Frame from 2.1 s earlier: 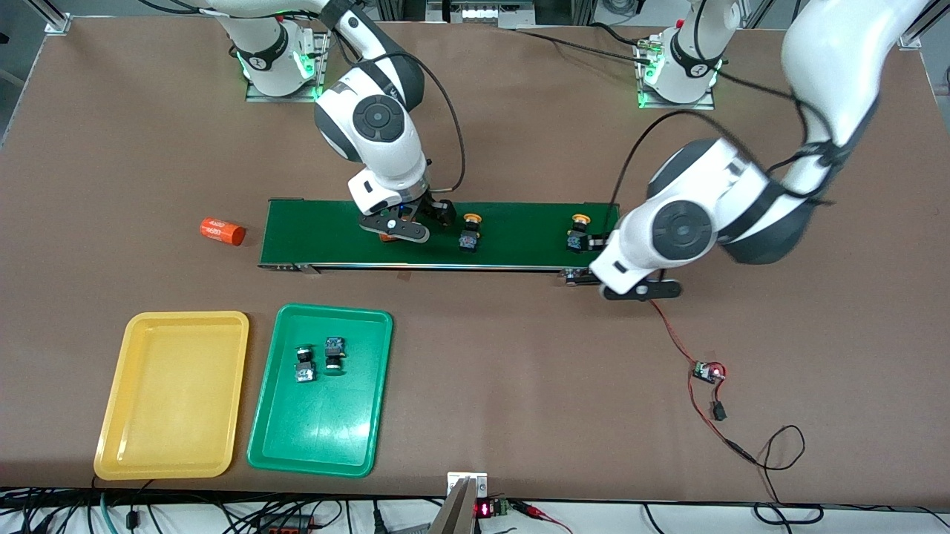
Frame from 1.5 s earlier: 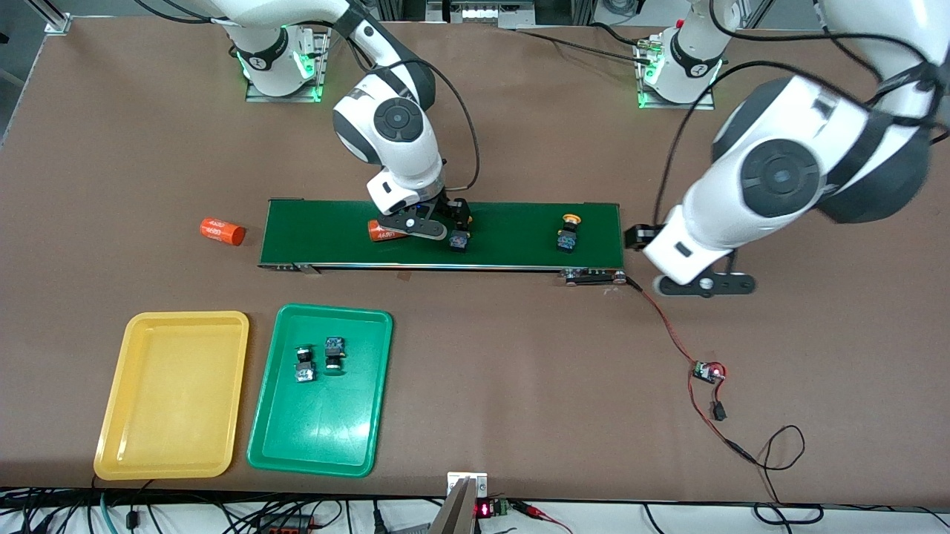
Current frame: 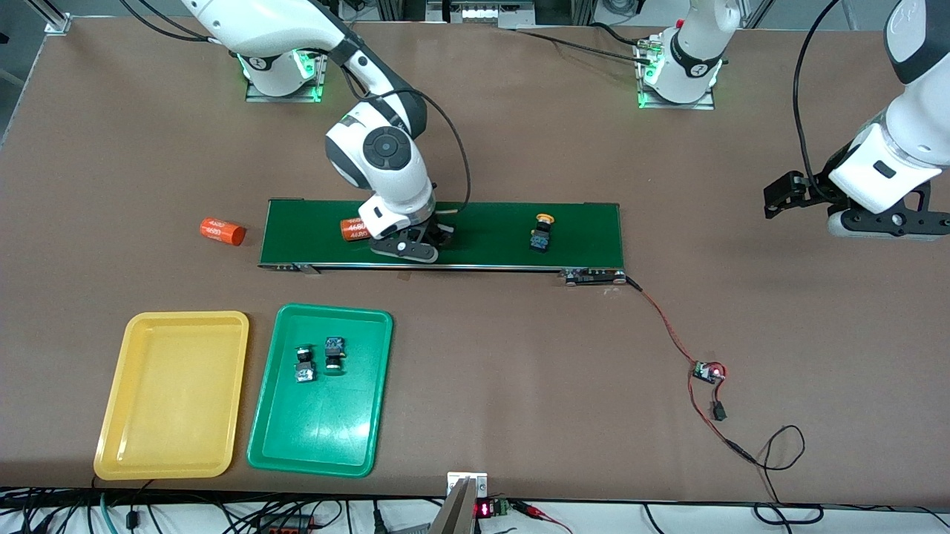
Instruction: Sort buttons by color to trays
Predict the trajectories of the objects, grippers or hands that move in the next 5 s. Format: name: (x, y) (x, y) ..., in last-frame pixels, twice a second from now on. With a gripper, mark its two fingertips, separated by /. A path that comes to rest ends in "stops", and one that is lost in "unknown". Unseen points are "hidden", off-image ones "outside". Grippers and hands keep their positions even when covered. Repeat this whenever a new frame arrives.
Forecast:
yellow-capped push button: (436, 233) (361, 263) (252, 306) (177, 332) (153, 356) (158, 364) stops
yellow-capped push button: (542, 231) (532, 231) (523, 231) (513, 231) (503, 231) (494, 231) (484, 231) (475, 231) (466, 231) (456, 231) (445, 231)
orange cylinder with white lettering: (361, 228) (352, 227) (342, 227) (332, 227) (323, 227) (314, 227) (305, 227) (295, 227) (286, 226) (276, 225) (266, 225)
robot's right gripper: (419, 243)/(436, 246) (345, 270)/(365, 273) (245, 304)/(265, 304) (160, 332)/(181, 331) (154, 358)/(173, 356) (152, 363)/(172, 361) (139, 368)/(176, 364) (153, 345)/(198, 344) (214, 302)/(258, 308) (308, 253)/(351, 260) (358, 226)/(401, 229)

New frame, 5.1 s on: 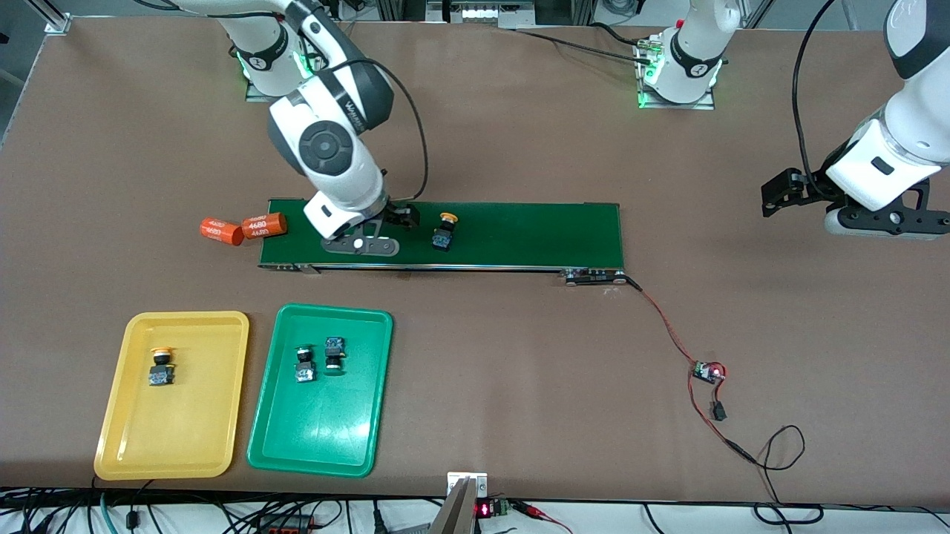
yellow-capped push button: (444, 231) (435, 231) (424, 231) (417, 231) (410, 232) (382, 246) (302, 286) (221, 331) (199, 363) stops
orange cylinder with white lettering: (264, 225) (234, 257) (235, 277) (241, 288) (242, 289) (241, 288) (238, 283) (233, 276) stops
robot's right gripper: (362, 224)/(404, 227) (377, 223)/(418, 227) (384, 226)/(424, 231) (385, 229)/(425, 233) (394, 229)/(417, 231) (380, 242)/(397, 244) (289, 288)/(308, 289) (203, 338)/(223, 337) (190, 366)/(209, 363) (179, 368)/(216, 363) (162, 353)/(209, 349)

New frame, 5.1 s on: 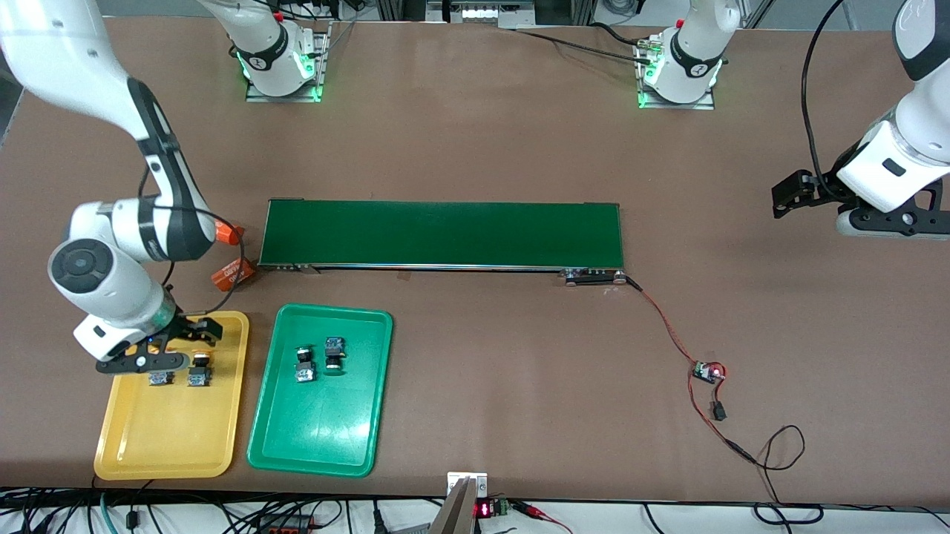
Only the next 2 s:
robot's right gripper: (163, 345)/(211, 342) (147, 271)/(200, 272) (103, 220)/(158, 220) (97, 212)/(153, 212) (98, 199)/(153, 198)

